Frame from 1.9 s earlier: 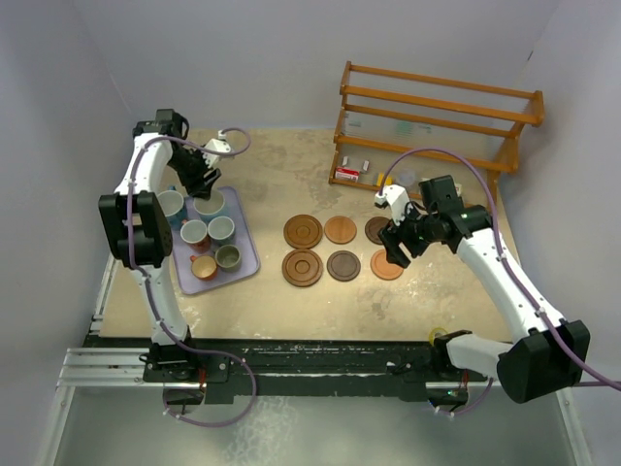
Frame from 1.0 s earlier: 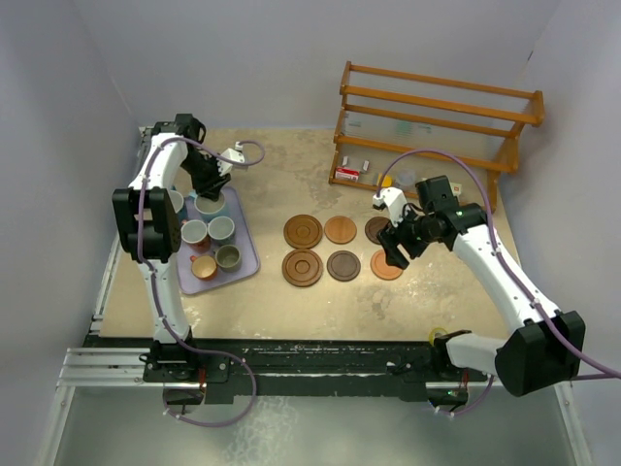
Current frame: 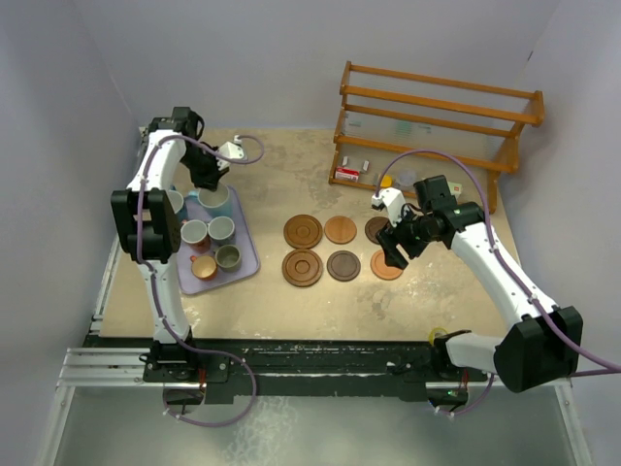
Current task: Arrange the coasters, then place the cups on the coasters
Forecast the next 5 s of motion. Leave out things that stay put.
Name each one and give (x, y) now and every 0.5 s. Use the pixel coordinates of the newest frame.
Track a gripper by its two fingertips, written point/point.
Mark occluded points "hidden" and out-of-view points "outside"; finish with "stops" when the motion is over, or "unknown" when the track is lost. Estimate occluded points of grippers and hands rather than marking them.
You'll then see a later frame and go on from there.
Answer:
light blue mug with white interior: (214, 201) (245, 190) (275, 180) (305, 171) (325, 181) (329, 185) (329, 188) (331, 190) (350, 192) (378, 197) (388, 207)
robot's left gripper: (217, 188)/(218, 190) (203, 164)/(204, 166) (248, 154)/(250, 155) (293, 163)/(295, 163) (312, 175)/(315, 175) (314, 180)/(316, 180) (313, 180)/(316, 180) (319, 183)/(321, 183) (328, 177)/(342, 182) (281, 172)/(302, 185) (248, 182)/(272, 201)
robot's right gripper: (386, 262)/(401, 244) (382, 239)/(398, 220) (359, 192)/(379, 176) (338, 175)/(359, 164) (332, 174)/(352, 168) (334, 174)/(351, 171) (335, 179)/(343, 177) (343, 186)/(344, 186) (358, 186)/(359, 186) (399, 190)/(400, 189) (402, 203)/(403, 203)

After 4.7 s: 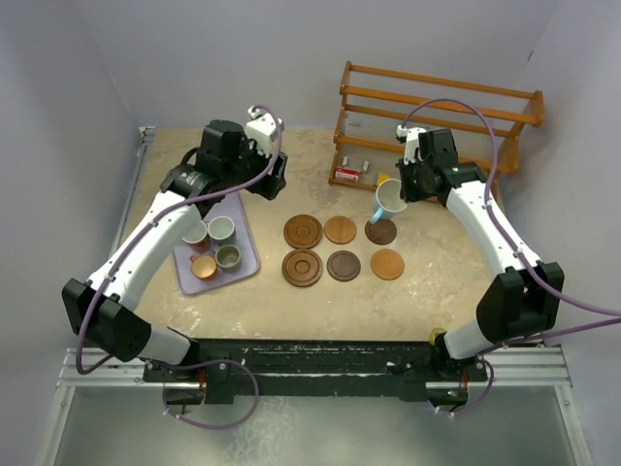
light blue mug with white interior: (389, 199) (387, 213) (384, 223) stops
robot's left gripper: (262, 170)/(286, 184) (240, 186)/(265, 207) (224, 185)/(251, 205) (223, 183)/(250, 204) (223, 184)/(250, 204) (223, 185)/(250, 206) (224, 185)/(250, 207) (223, 185)/(250, 207) (198, 185)/(226, 203) (143, 179)/(172, 191) (151, 176)/(169, 187)
robot's right gripper: (403, 194)/(404, 194) (400, 209)/(401, 209) (396, 215)/(397, 215) (395, 213)/(396, 212) (395, 212)/(396, 212) (395, 212)/(396, 211) (394, 214)/(397, 213) (391, 216)/(402, 211) (394, 201)/(413, 191) (390, 223)/(408, 209) (386, 226)/(403, 211)

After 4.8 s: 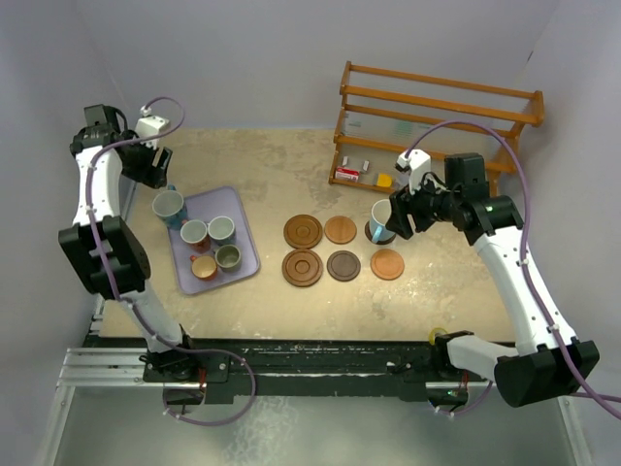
robot's left gripper: (144, 172)/(166, 183) (165, 186)/(175, 197) (178, 197)/(179, 201) (172, 199)/(173, 201) (162, 198)/(170, 205) (167, 178)/(174, 195) (184, 190)/(180, 207) (192, 198)/(186, 209) (183, 202)/(183, 204) (170, 202)/(170, 204) (170, 197)/(172, 205)

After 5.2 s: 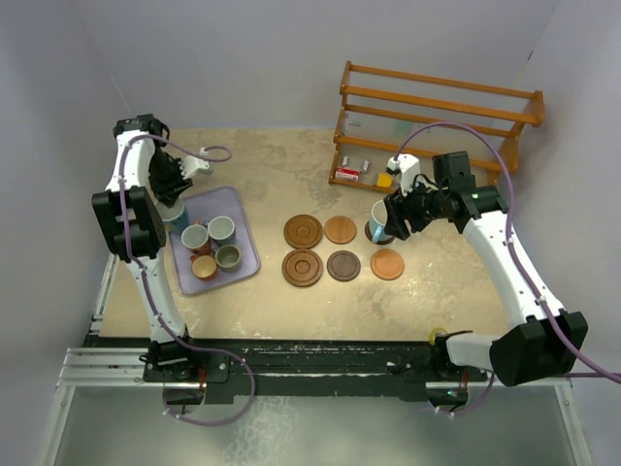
blue patterned mug: (173, 216) (173, 215) (163, 188) (228, 171) (287, 176) (320, 178) (329, 175) (332, 175) (333, 176) (339, 184) (351, 203)
robot's left gripper: (172, 199)/(174, 206) (173, 205)/(173, 206) (161, 177)/(162, 179) (220, 157)/(222, 159) (280, 165)/(282, 166) (312, 176)/(315, 176) (315, 171)/(317, 171) (316, 171)/(318, 171) (319, 169)/(321, 170) (319, 169)/(330, 172) (305, 173)/(319, 188)
robot's right gripper: (385, 230)/(400, 217) (385, 230)/(400, 217) (385, 229)/(400, 216) (383, 215)/(403, 200) (361, 185)/(384, 171) (338, 174)/(360, 162) (333, 166)/(353, 158) (337, 164)/(349, 160) (344, 166)/(347, 165) (346, 173)/(348, 172) (366, 195)/(368, 194)

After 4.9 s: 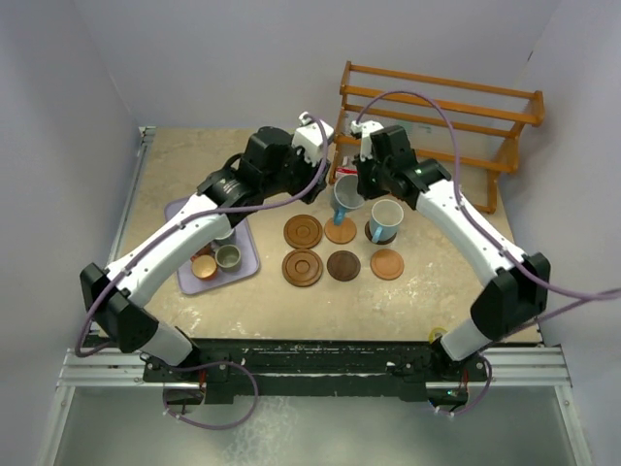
blue patterned mug: (347, 196) (377, 246) (392, 254) (393, 254) (392, 251) (392, 247) (393, 249) (392, 249) (392, 252) stops
robot's left gripper: (310, 170)/(325, 183) (269, 178)/(283, 196) (260, 172)/(276, 189) (259, 172)/(274, 189) (259, 175)/(275, 192) stops
robot's right gripper: (360, 189)/(361, 188) (390, 237)/(392, 236) (409, 248)/(411, 247) (406, 253)/(408, 253) (407, 248)/(408, 248) (405, 247)/(407, 246) (408, 245)/(409, 245) (406, 246)/(408, 246) (406, 250)/(408, 250) stops

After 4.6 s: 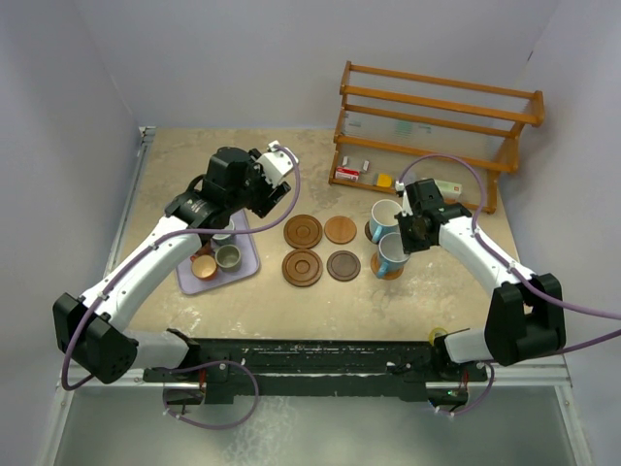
small grey mug: (221, 231) (221, 231) (221, 231) (221, 231) (221, 231) (221, 231) (221, 232) (223, 231) (227, 225) (230, 212) (269, 203)
robot's left gripper: (259, 176)/(276, 195) (258, 175)/(275, 196) (243, 175)/(262, 195) (213, 191)/(236, 210) (206, 195)/(222, 214) (222, 200)/(226, 220) (227, 211)/(226, 226) (232, 222)/(232, 226) (234, 218)/(234, 220) (236, 204)/(236, 206) (272, 187)/(272, 190)
robot's right gripper: (406, 250)/(408, 250) (400, 248)/(412, 246) (397, 237)/(424, 233) (396, 215)/(427, 205) (389, 219)/(416, 202) (390, 221)/(417, 204) (390, 221)/(418, 205) (390, 223)/(417, 206) (391, 222)/(418, 206) stops

